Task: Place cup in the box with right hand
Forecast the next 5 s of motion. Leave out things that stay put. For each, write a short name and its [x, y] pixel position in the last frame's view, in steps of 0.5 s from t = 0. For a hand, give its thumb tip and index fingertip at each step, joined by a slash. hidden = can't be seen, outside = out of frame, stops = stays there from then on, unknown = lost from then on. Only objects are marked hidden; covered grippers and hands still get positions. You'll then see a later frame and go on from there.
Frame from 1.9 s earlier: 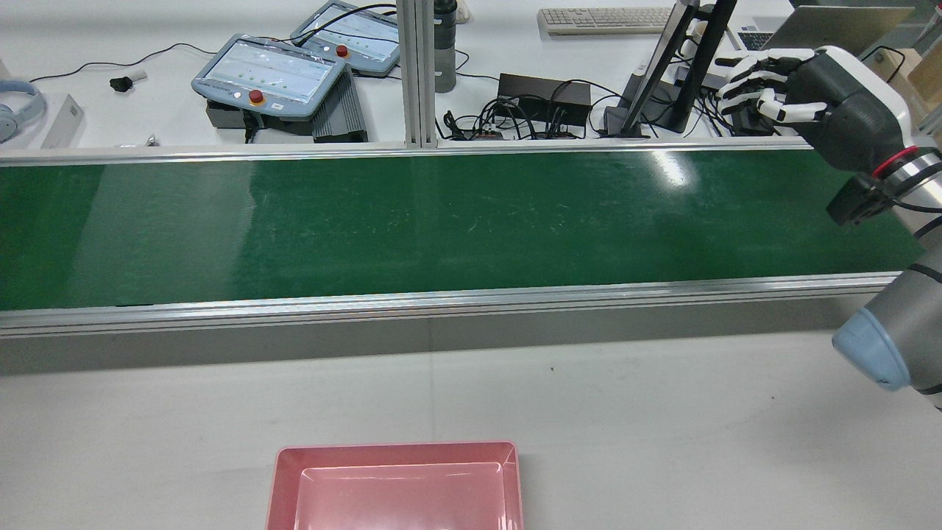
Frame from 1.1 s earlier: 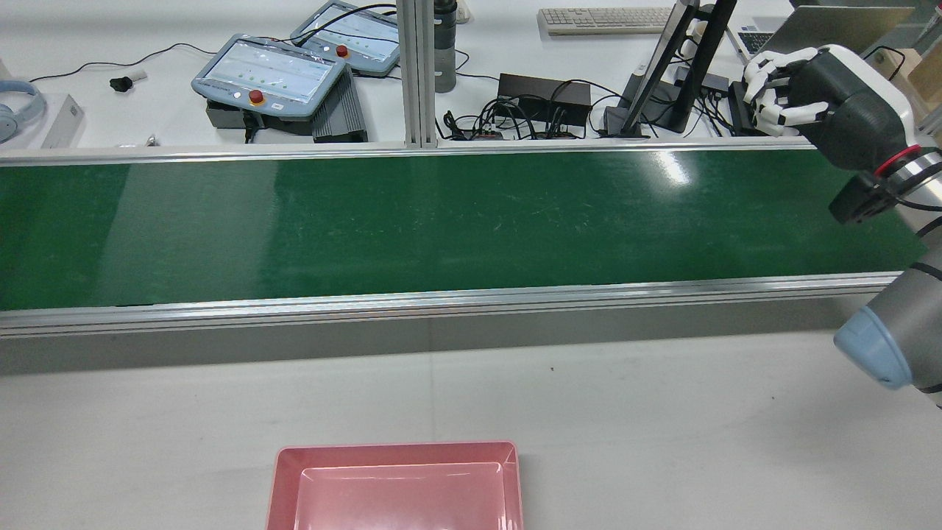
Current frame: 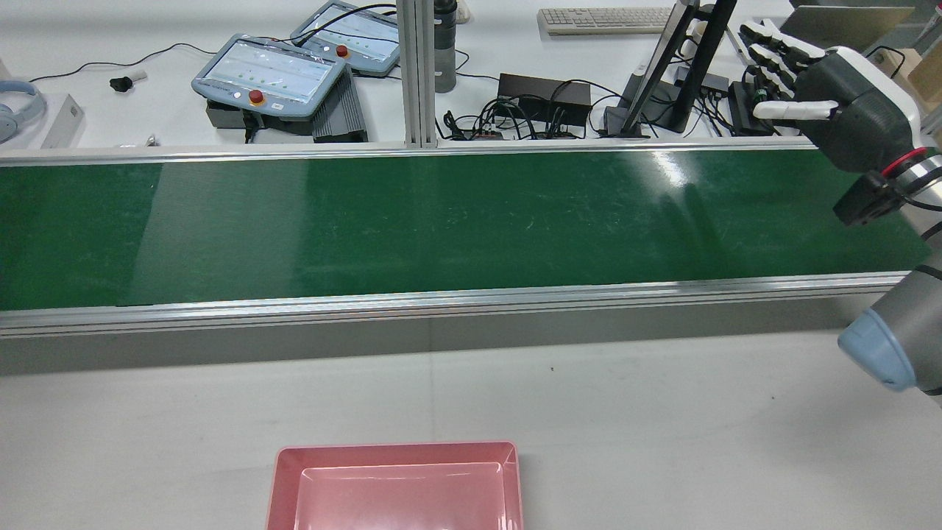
five-fingered robot hand: [754, 112]/[740, 28] [757, 116]/[740, 30] [756, 123]/[740, 35] [744, 132]/[733, 47] [741, 136]/[730, 56] [738, 138]/[727, 62] [734, 139]/[724, 64] [730, 140]/[721, 65] [724, 142]/[715, 67] [708, 149]/[699, 74] [683, 157]/[673, 81]

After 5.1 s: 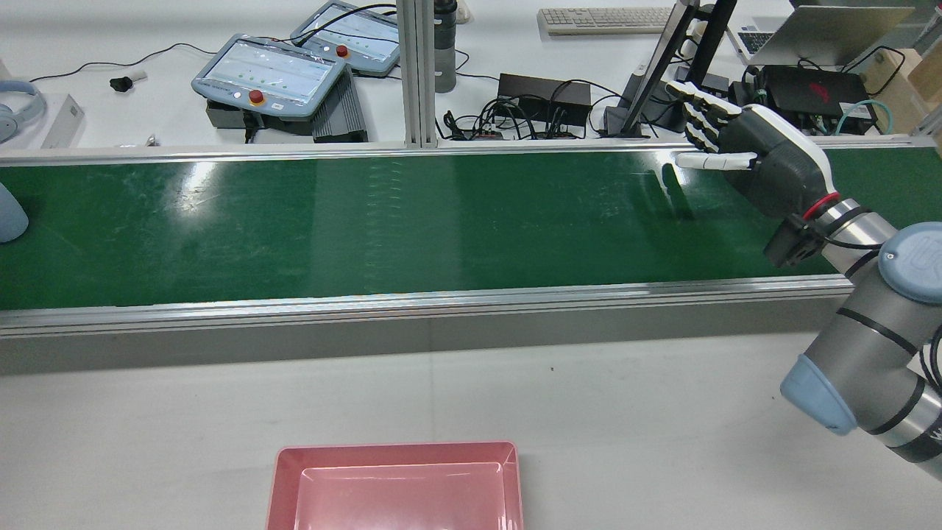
light blue plastic cup: [7, 213] [12, 206] [23, 201] [33, 197] [47, 196] [60, 196] [78, 196] [97, 195] [115, 194] [132, 194] [149, 193]
five-fingered robot hand: [676, 159]/[665, 82] [655, 167]/[647, 89] [656, 160]/[657, 80] [649, 166]/[651, 84] [648, 175]/[649, 87] [648, 179]/[649, 93] [648, 182]/[649, 96] [642, 183]/[644, 95] [640, 180]/[641, 91] [640, 176]/[640, 86] [640, 170]/[640, 80]

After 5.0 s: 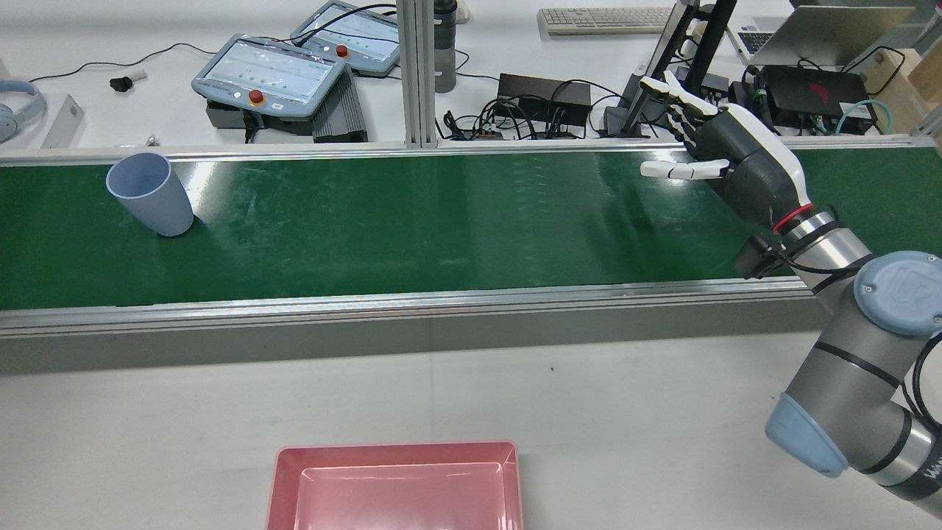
light blue plastic cup: [150, 193] [168, 193] [186, 192] [204, 191] [221, 191] [238, 190] [256, 190] [273, 190] [290, 189] [305, 188] [323, 187]
five-fingered robot hand: [640, 169]/[640, 79] [642, 168]/[642, 79] [644, 165]/[644, 77] [652, 160]/[653, 75] [660, 160]/[662, 76] [654, 155]/[651, 78] [666, 121]/[648, 58] [655, 153]/[634, 76] [646, 164]/[639, 74] [650, 152]/[643, 69] [646, 160]/[639, 77]

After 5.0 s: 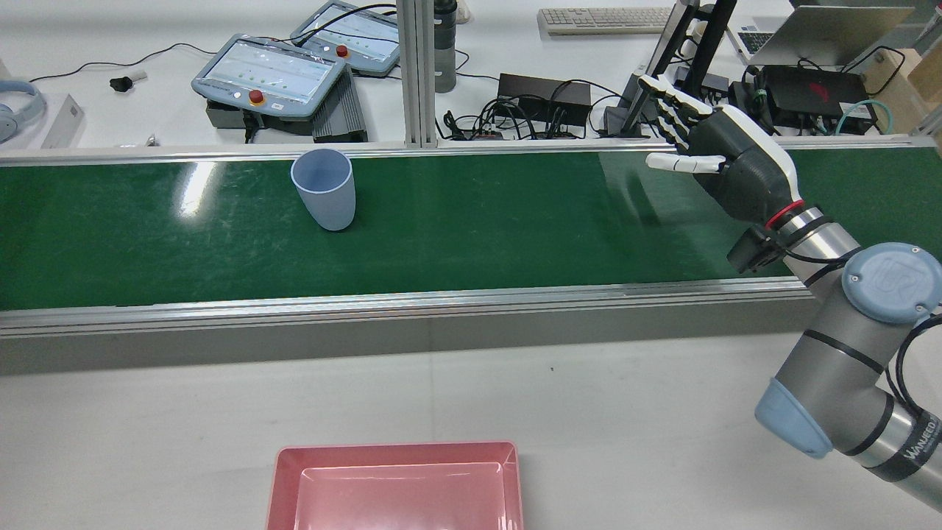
light blue plastic cup: [324, 187] [341, 187] [359, 187] [376, 186] [393, 185] [410, 185] [426, 185] [443, 184] [459, 184] [477, 183] [493, 183]
five-fingered robot hand: [646, 160]/[639, 78] [640, 163]/[633, 81] [638, 161]/[632, 80] [637, 162]/[631, 79] [637, 163]/[631, 80] [636, 162]/[630, 81] [635, 164]/[628, 84] [633, 167]/[626, 87] [629, 170]/[622, 92] stops

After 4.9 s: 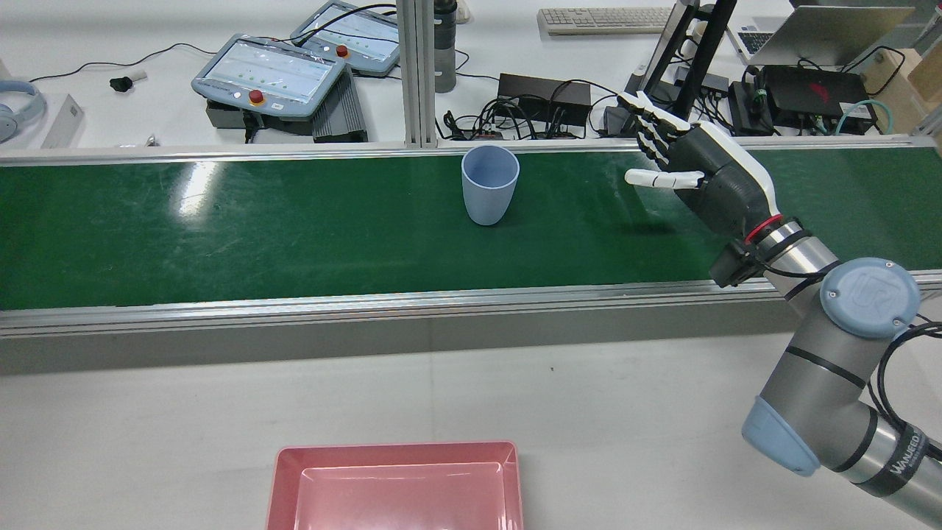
light blue plastic cup: [490, 183] [506, 183] [522, 183] [538, 181] [553, 181] [568, 181] [583, 180] [599, 180] [609, 180] stops
five-fingered robot hand: [626, 177]/[617, 96] [623, 163]/[615, 86] [620, 162]/[611, 85] [613, 169]/[607, 98] [611, 174]/[604, 107] [603, 191]/[602, 109] [600, 188]/[597, 112] [598, 181]/[592, 116] [597, 183]/[591, 119] [595, 185]/[587, 128] [599, 181]/[584, 137]

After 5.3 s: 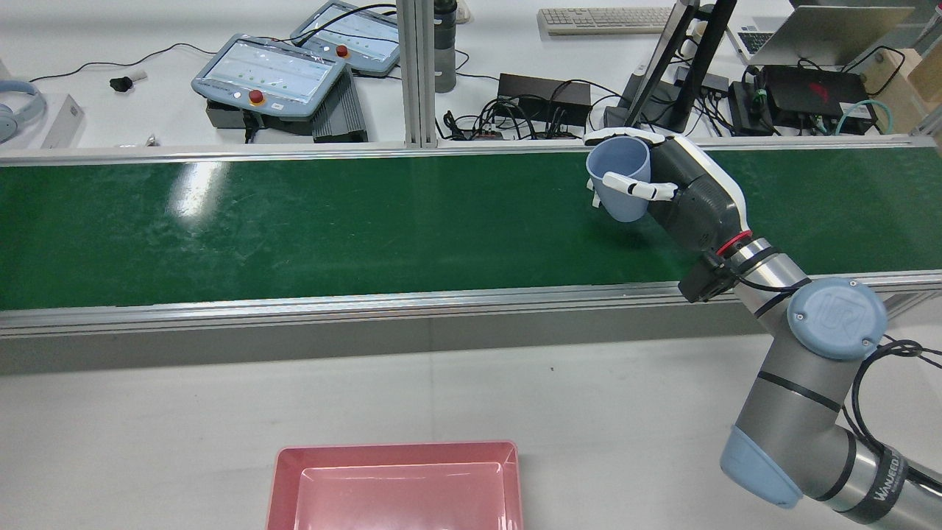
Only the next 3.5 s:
light blue plastic cup: [620, 177] [607, 160] [486, 277] [416, 447] [390, 479] [363, 495] [334, 489] [334, 489]
five-fingered robot hand: [603, 178]/[583, 140] [590, 161]/[559, 118] [458, 298]/[420, 247] [378, 480]/[342, 412] [393, 512]/[332, 424] [410, 482]/[345, 386] [453, 327]/[422, 247] [612, 177]/[570, 110]

